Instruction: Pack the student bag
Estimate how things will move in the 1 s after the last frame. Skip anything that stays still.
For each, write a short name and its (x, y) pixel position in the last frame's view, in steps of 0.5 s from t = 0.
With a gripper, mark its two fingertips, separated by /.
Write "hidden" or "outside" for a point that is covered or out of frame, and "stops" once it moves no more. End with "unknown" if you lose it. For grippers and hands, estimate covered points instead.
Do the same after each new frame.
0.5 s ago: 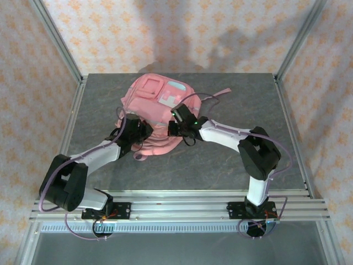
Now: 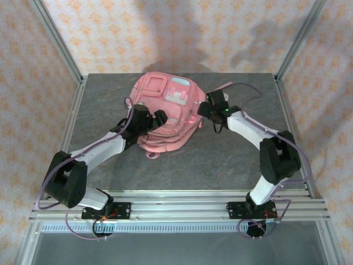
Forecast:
robot's left gripper: (149, 124)/(163, 116) (103, 103)/(123, 93) (88, 132)/(107, 122)
robot's right gripper: (202, 110)/(217, 115) (232, 92)/(249, 103) (253, 120)/(270, 132)

